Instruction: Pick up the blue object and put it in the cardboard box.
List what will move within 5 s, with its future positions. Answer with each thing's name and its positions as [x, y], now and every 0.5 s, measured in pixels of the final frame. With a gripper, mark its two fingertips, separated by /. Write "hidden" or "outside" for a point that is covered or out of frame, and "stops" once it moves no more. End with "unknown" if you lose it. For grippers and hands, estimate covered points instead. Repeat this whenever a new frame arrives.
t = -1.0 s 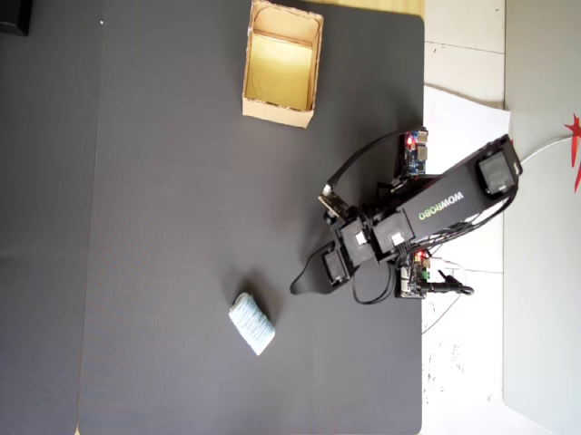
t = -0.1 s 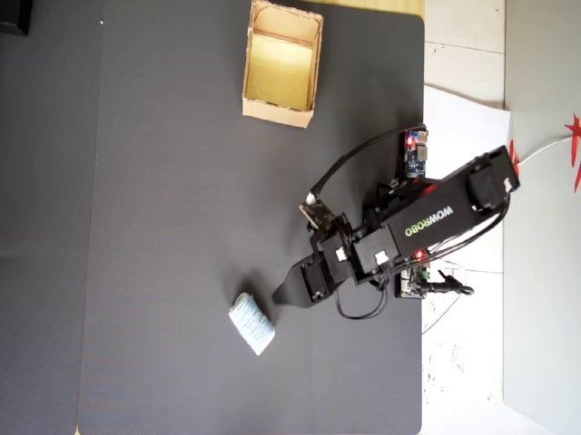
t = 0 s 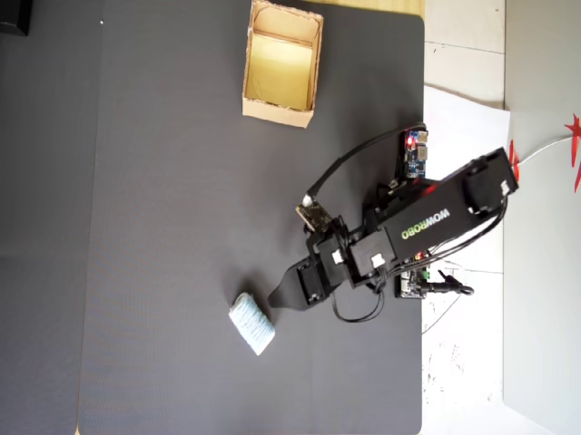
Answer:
light blue thread spool: [251, 324] [251, 324] [251, 324] [244, 327] [254, 304] [269, 243] [281, 167] [293, 91] [296, 53] [276, 41] [276, 39]
black robot gripper: [269, 301]/[298, 287] [245, 324]/[277, 306] [234, 346]/[265, 324] [232, 347]/[257, 329] [242, 324]/[265, 311] [256, 257]/[276, 255] [268, 171]/[282, 184] [279, 84]/[288, 112] [280, 40]/[287, 75] [280, 39]/[286, 77] [268, 127]/[276, 142]

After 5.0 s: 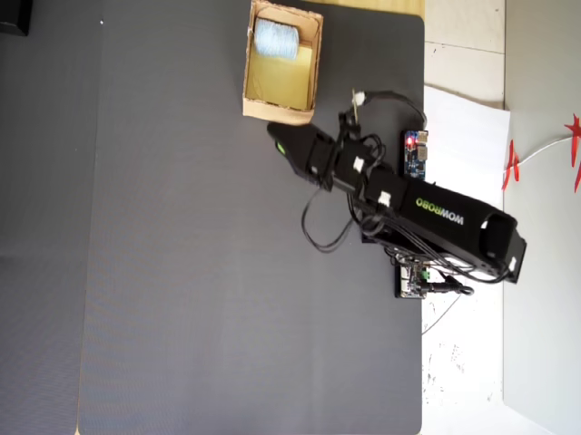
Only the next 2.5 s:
black robot gripper: [268, 127]/[276, 142] [276, 181]/[282, 186] [280, 210]/[285, 211] [283, 213]/[287, 213] stops

